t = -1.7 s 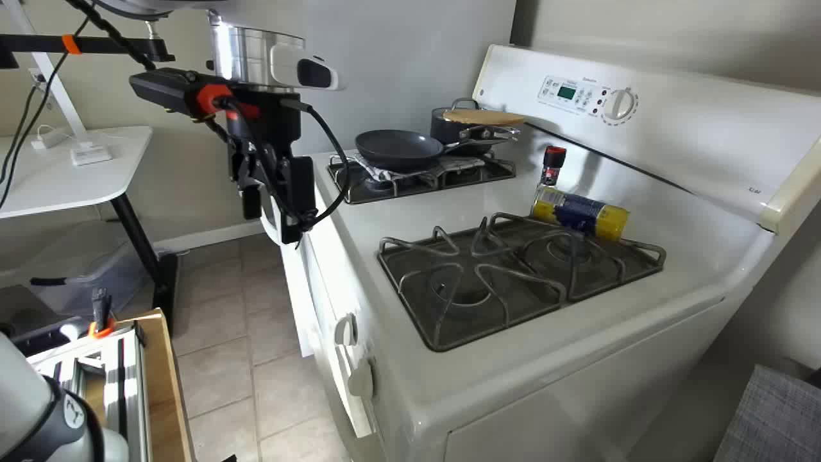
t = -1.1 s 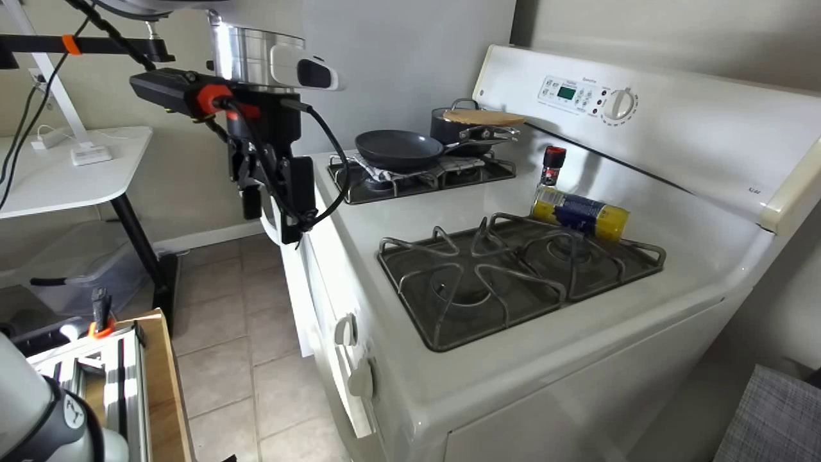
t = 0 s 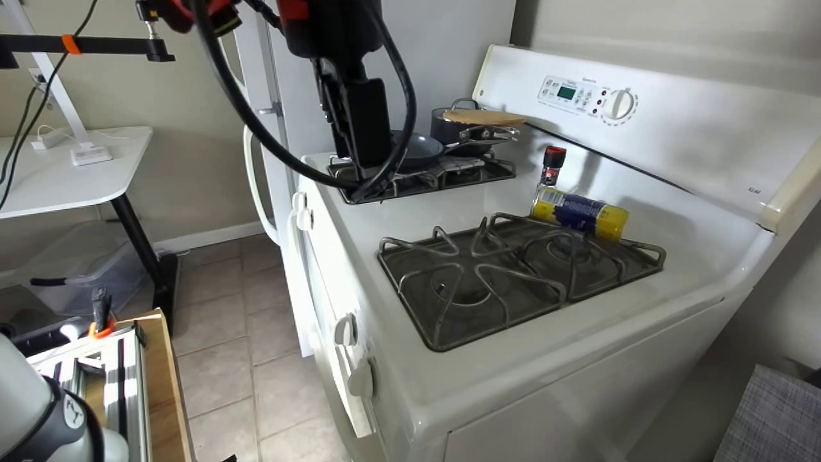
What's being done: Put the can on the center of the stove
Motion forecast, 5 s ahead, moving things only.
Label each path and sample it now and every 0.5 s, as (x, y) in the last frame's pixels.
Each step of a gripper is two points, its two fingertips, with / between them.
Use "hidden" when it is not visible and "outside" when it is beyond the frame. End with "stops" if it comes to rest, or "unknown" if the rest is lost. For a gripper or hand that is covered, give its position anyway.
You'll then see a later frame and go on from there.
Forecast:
gripper: (371, 195)/(348, 157) (400, 172)/(395, 130) (517, 131)/(521, 85) (557, 122)/(567, 74) (560, 129)/(586, 89) (593, 156)/(610, 124) (575, 166)/(590, 138) (567, 188)/(581, 164) (564, 215)/(577, 194) (580, 221)/(590, 200) (580, 225)/(589, 204)

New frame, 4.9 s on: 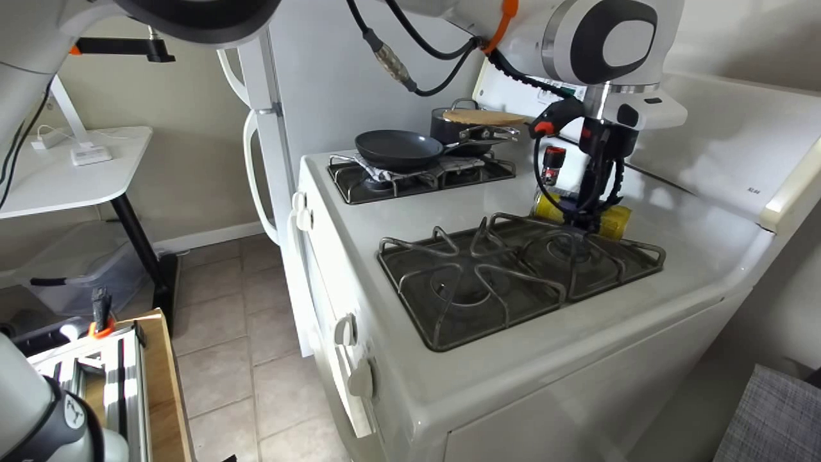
yellow and blue spray can: (582, 213) (581, 208) (579, 203) (558, 191) (534, 177) (491, 183) (456, 197) stops
gripper: (582, 226)/(592, 204) (574, 220)/(580, 206) (572, 216)/(576, 202) (553, 187)/(552, 173) (534, 189)/(526, 173) (491, 198)/(484, 179) (454, 213)/(447, 192) (462, 207)/(453, 187) (466, 210)/(456, 190) stops

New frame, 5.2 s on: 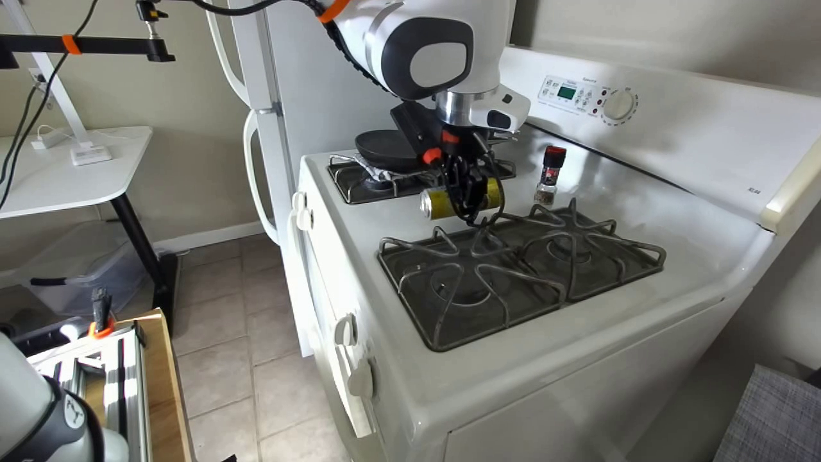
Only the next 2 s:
gripper: (465, 213)/(454, 195) (468, 220)/(457, 202) (464, 224)/(451, 206) (466, 224)/(448, 198) (449, 218)/(429, 189)

